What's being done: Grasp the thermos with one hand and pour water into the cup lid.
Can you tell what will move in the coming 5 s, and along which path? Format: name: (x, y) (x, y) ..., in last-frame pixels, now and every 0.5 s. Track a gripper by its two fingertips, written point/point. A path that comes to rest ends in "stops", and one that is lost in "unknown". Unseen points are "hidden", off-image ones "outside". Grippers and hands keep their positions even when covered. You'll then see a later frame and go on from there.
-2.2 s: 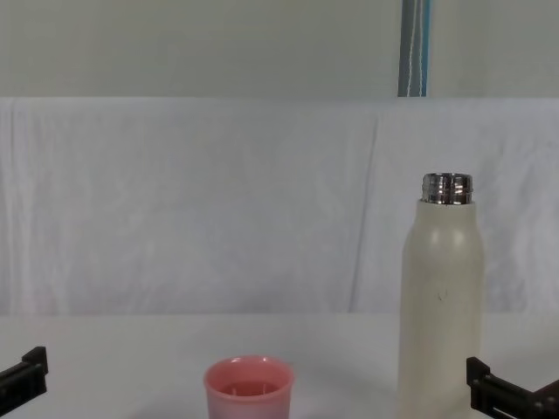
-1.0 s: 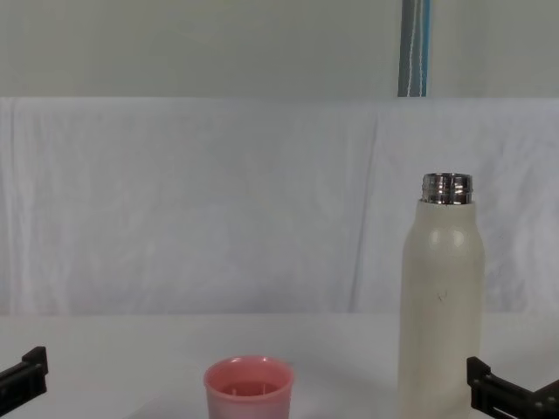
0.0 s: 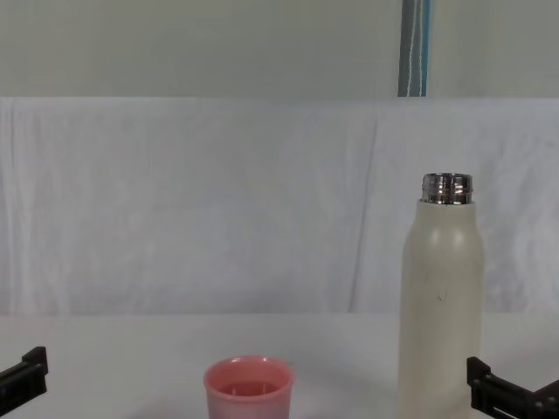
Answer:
robot's right gripper: (469, 358)/outside (469, 358)/outside (469, 358)/outside (466, 348)/(551, 340) (459, 320)/(536, 320) (442, 319)/(515, 317) (428, 330)/(499, 325) (410, 324)/(480, 319) (403, 327)/(472, 322) (401, 329)/(469, 324) (399, 329)/(467, 325)

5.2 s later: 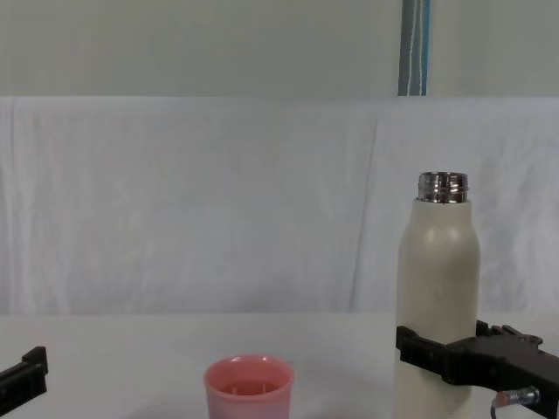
cream thermos bottle: (438, 309) (438, 309) (439, 305) (443, 287) (452, 255) (448, 236) (408, 254) (380, 277) (377, 297) (384, 295) (390, 287)
robot's right gripper: (397, 328)/(465, 324) (394, 325)/(461, 322) (396, 325)/(460, 322) (397, 315)/(461, 310) (415, 278)/(481, 261) (424, 268)/(489, 224) (397, 291)/(454, 223) (371, 325)/(414, 244) (385, 342)/(419, 262) (393, 337)/(422, 257) (399, 327)/(426, 249)

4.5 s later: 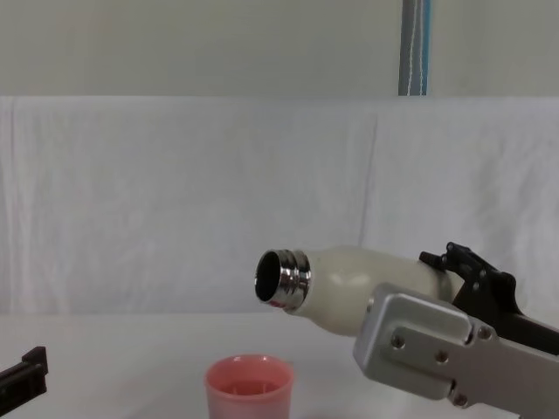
robot's right gripper: (393, 337)/(422, 257) (399, 327)/(426, 249) (401, 330)/(426, 251) (399, 335)/(421, 256) (396, 333)/(416, 254) (397, 328)/(417, 250) (400, 330)/(417, 251) (399, 328)/(414, 250) (399, 328)/(413, 250) (402, 328)/(414, 250) (403, 324)/(414, 246)

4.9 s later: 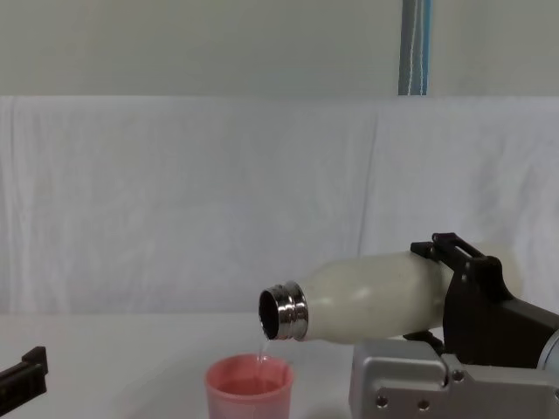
cream thermos bottle: (386, 296) (387, 294) (386, 292) (384, 290) (382, 289) (383, 292) (383, 295) (384, 292) (384, 283) (384, 273) (412, 252)
robot's right gripper: (402, 325)/(414, 247) (403, 321)/(414, 243) (403, 320)/(415, 243) (400, 318)/(412, 240) (399, 317)/(409, 239) (401, 321)/(411, 243) (400, 322)/(411, 245) (400, 324)/(410, 247) (399, 327)/(410, 249) (384, 328)/(408, 249) (384, 296)/(437, 236)

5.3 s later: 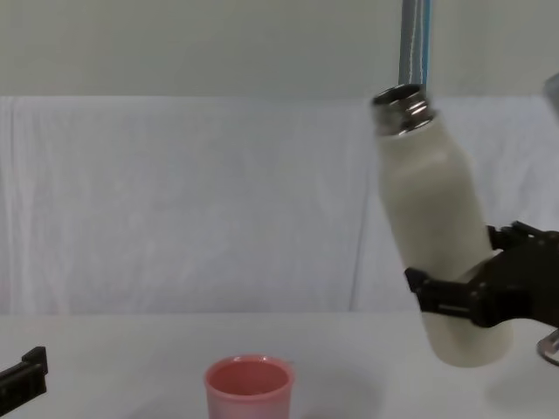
cream thermos bottle: (439, 234) (474, 244) (471, 272) (469, 299) (466, 300) (454, 304) (449, 308) (445, 312) stops
robot's right gripper: (407, 270)/(471, 232) (431, 270)/(499, 256) (426, 306)/(495, 300) (424, 319)/(491, 313) (423, 311)/(489, 306) (412, 320)/(477, 315) (406, 323)/(471, 317) (404, 330)/(469, 324) stops

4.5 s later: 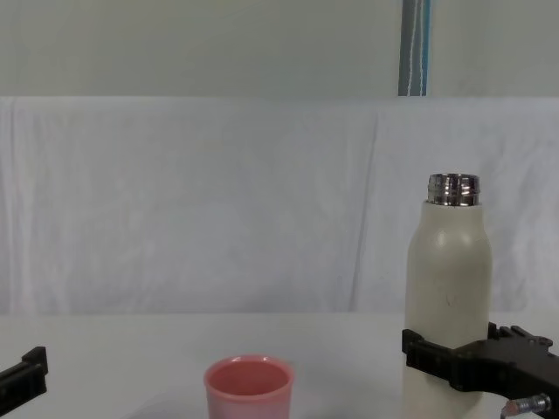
robot's right gripper: (403, 331)/(472, 324) (404, 330)/(473, 324) (405, 328)/(474, 322) (408, 321)/(477, 316) (418, 315)/(488, 310) (440, 319)/(513, 315) (455, 319)/(535, 315) (446, 332)/(532, 327) (428, 338)/(514, 327) (411, 344)/(494, 330) (408, 354)/(488, 339)

